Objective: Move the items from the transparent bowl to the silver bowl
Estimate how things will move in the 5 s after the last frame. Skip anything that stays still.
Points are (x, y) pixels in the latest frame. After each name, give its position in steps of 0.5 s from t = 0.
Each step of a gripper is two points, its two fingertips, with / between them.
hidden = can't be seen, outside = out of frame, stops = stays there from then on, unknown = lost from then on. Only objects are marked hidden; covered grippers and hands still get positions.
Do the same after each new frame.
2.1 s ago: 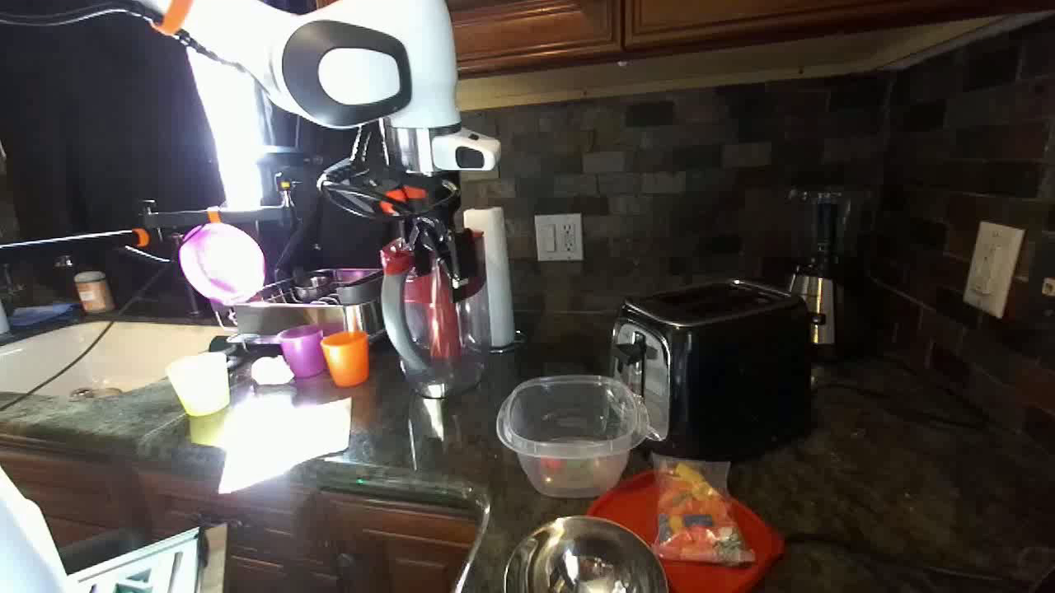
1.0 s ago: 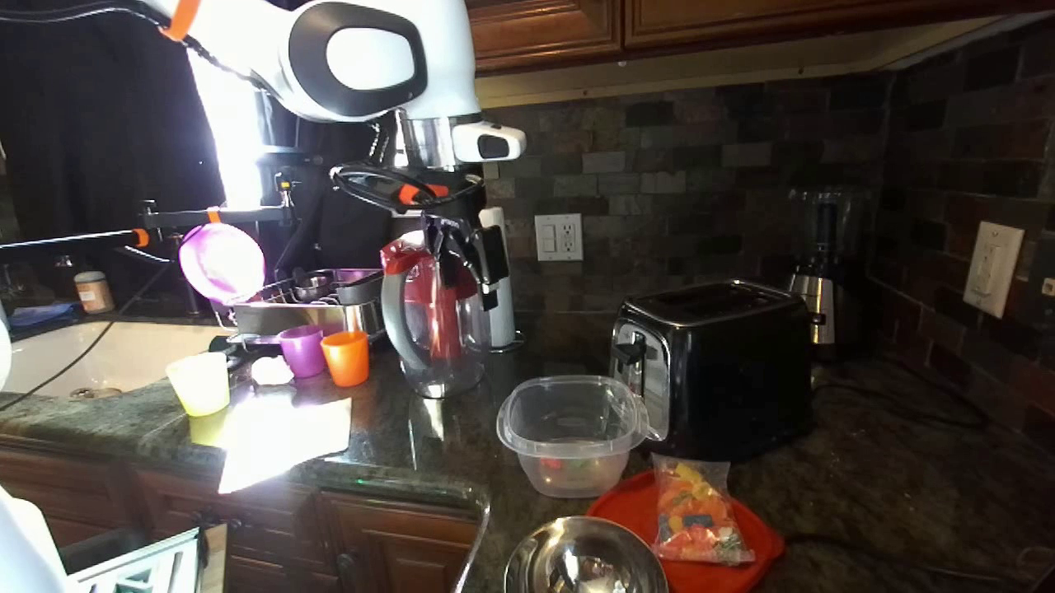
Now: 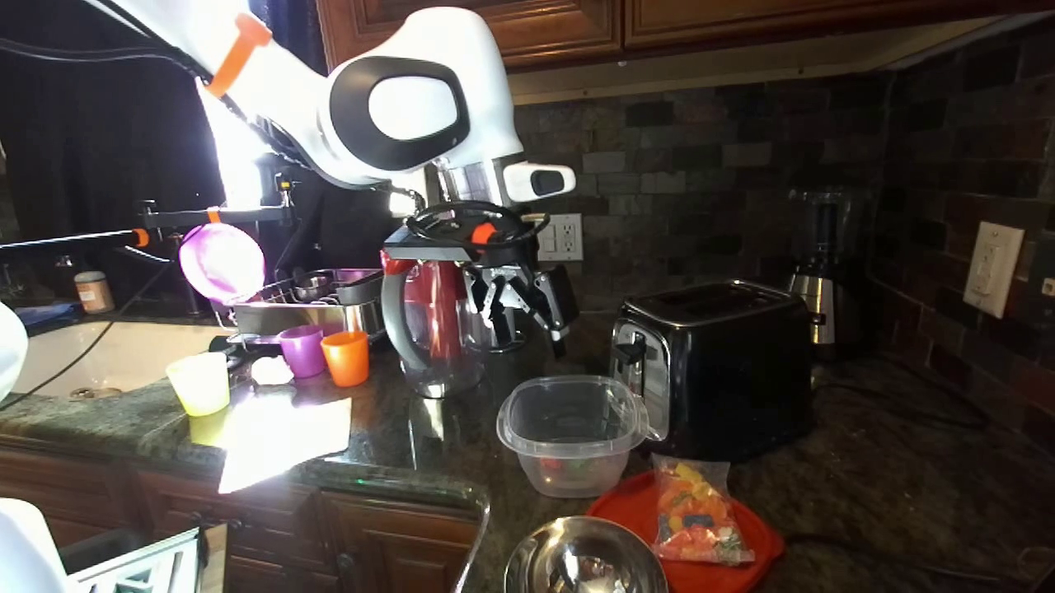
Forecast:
gripper: (559, 356)/(507, 345) (570, 387)/(518, 370) (582, 412)/(530, 390) (594, 428)/(543, 403) (594, 447)/(545, 417) (595, 457)/(546, 424) (595, 462)/(547, 429) (596, 466)/(547, 432) (592, 466)/(555, 441) (584, 464)/(566, 453) (590, 468)/(563, 452)

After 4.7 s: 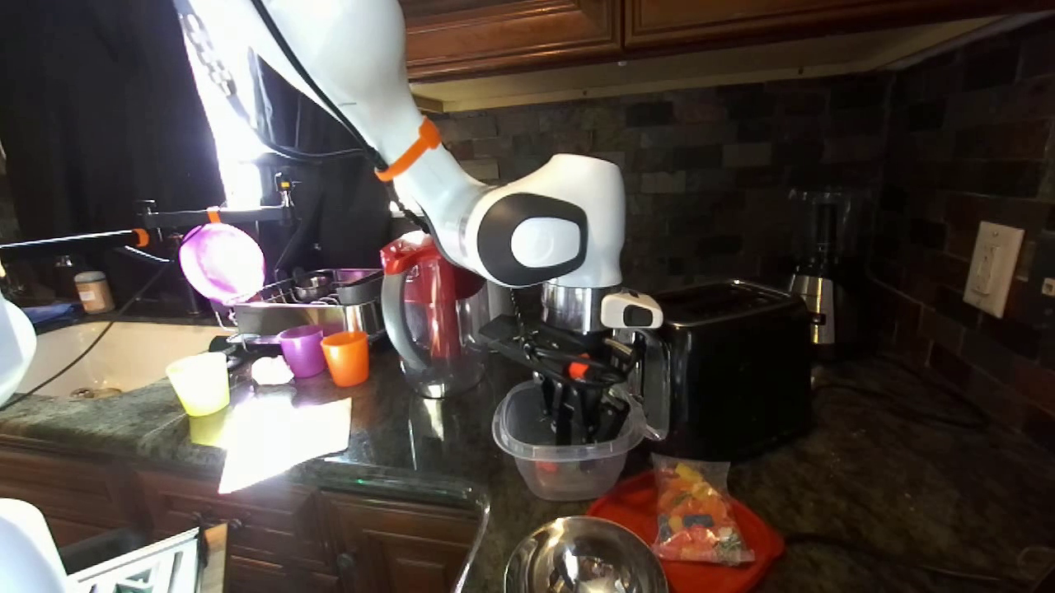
green gummy candy: (580, 473) (579, 472) (579, 471) (579, 467) (583, 446) (582, 419) hidden hidden hidden hidden hidden
gripper: (587, 466)/(565, 452) (584, 467)/(568, 457) (581, 463)/(575, 460) (580, 461)/(575, 457) (583, 448)/(579, 445) (587, 418)/(582, 416) (570, 407)/(565, 404) (572, 406)/(566, 402) (565, 439)/(556, 431) (556, 482)/(549, 473) (500, 514)/(493, 502)

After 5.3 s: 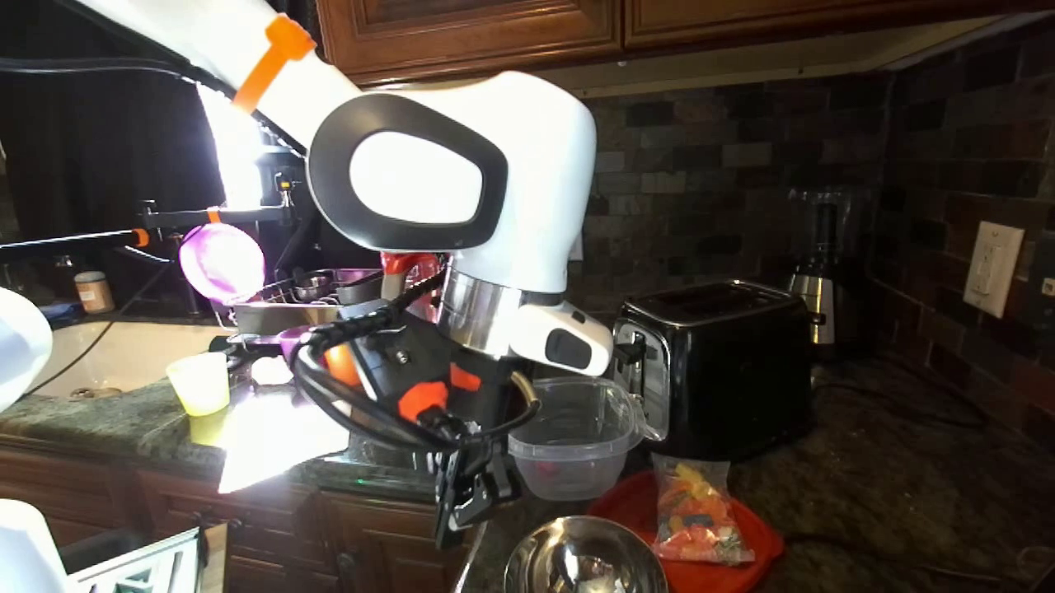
gripper: (449, 546)/(444, 537) outside/(409, 559) outside/(434, 570) outside outside outside outside outside outside (462, 559)/(459, 556) (491, 515)/(488, 512)

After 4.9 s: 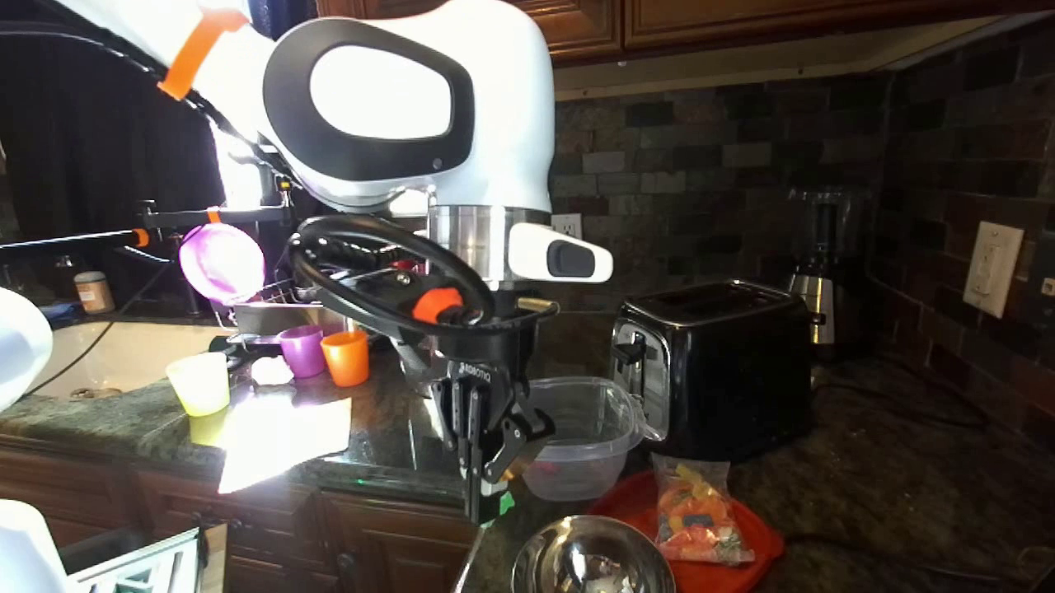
green gummy candy: (501, 502) (550, 497) (564, 536) (569, 555) (571, 548) (573, 541) hidden hidden hidden hidden hidden
gripper: (484, 520)/(481, 517) (531, 515)/(527, 512) (547, 552)/(544, 548) (581, 576)/(561, 550) (592, 574)/(572, 550) outside/(562, 545) outside/(562, 556) (599, 585)/(560, 542) (591, 461)/(553, 441) (566, 402)/(540, 388) (560, 414)/(540, 397)

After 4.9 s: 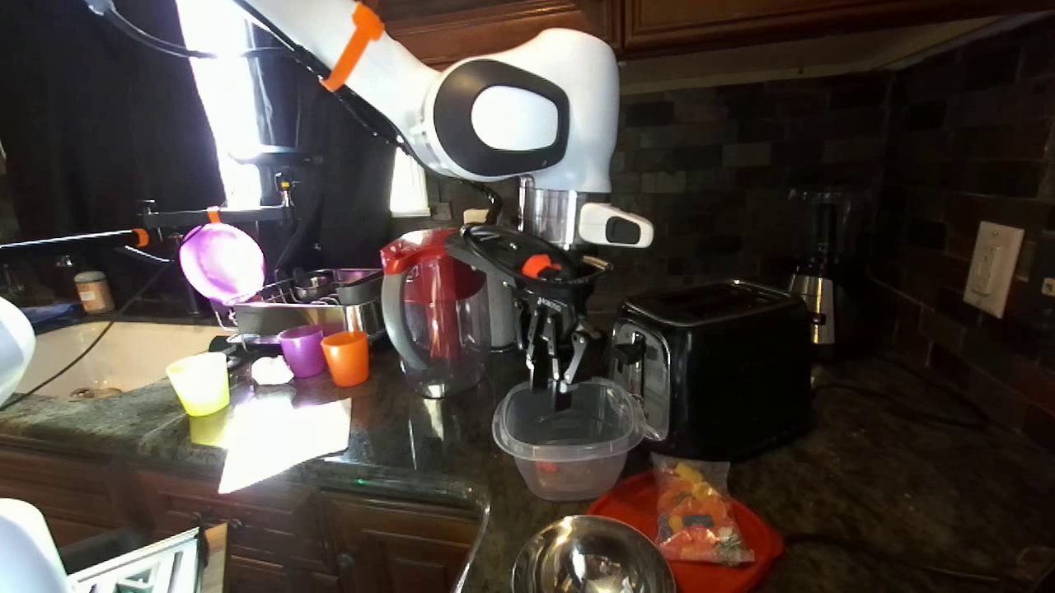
gripper: (561, 409)/(539, 392) (562, 427)/(541, 404) (559, 439)/(545, 420) (553, 456)/(542, 436) (548, 468)/(539, 448) (553, 473)/(544, 452) (555, 474)/(547, 455) (554, 476)/(548, 460) (554, 469)/(552, 464) (554, 468)/(553, 464) (556, 461)/(555, 458)

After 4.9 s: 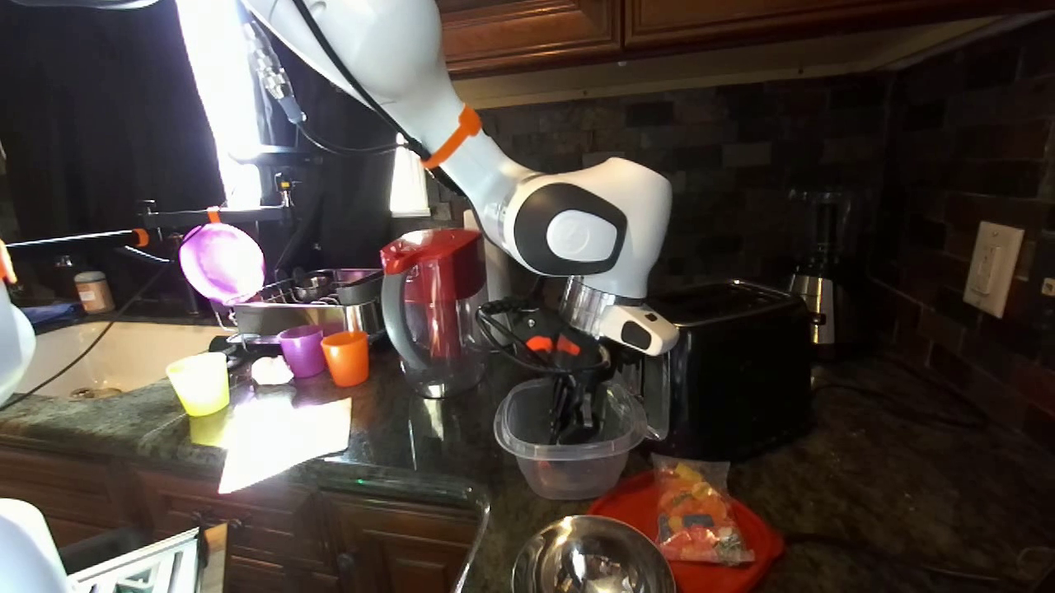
red gummy candy: (547, 466) (558, 435) (569, 394) (550, 396) (549, 450) (562, 527) (581, 572) (565, 562) (557, 542) (552, 537) hidden
gripper: (556, 463)/(554, 460) (567, 434)/(566, 432) (582, 392)/(580, 389) (561, 394)/(559, 390) (564, 447)/(561, 443) (578, 520)/(575, 517) (600, 568)/(595, 564) (617, 589)/(573, 557) outside/(562, 539) (637, 591)/(557, 534) outside/(536, 536)

